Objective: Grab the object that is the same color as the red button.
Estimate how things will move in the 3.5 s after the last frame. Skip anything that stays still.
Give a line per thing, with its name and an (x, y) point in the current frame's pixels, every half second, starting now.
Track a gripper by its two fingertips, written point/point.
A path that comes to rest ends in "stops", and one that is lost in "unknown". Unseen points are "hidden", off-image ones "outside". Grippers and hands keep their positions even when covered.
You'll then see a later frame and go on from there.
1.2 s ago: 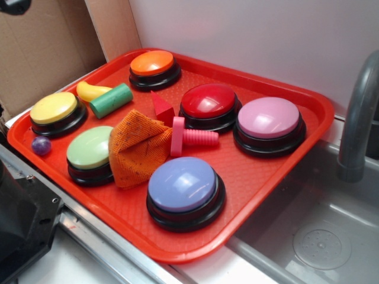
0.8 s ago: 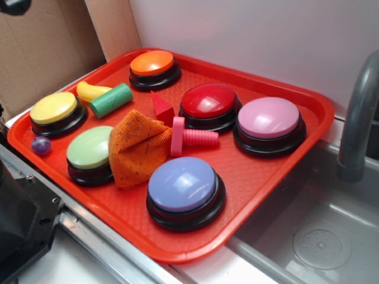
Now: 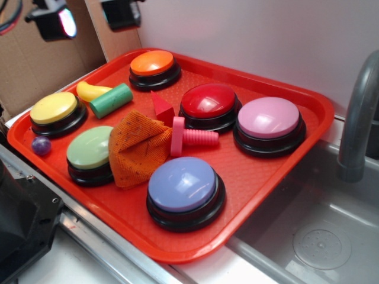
red triangular block: (163, 111) (163, 111) (163, 111) (163, 111) (163, 111) (148, 97) (133, 83) (121, 72)
robot's right gripper: (73, 44)/(124, 34) (99, 69)/(146, 55) (112, 87)/(152, 70) (131, 107)/(168, 90) (140, 117)/(172, 103) (148, 116)/(164, 109) (137, 102)/(153, 98) (125, 60)/(142, 61)

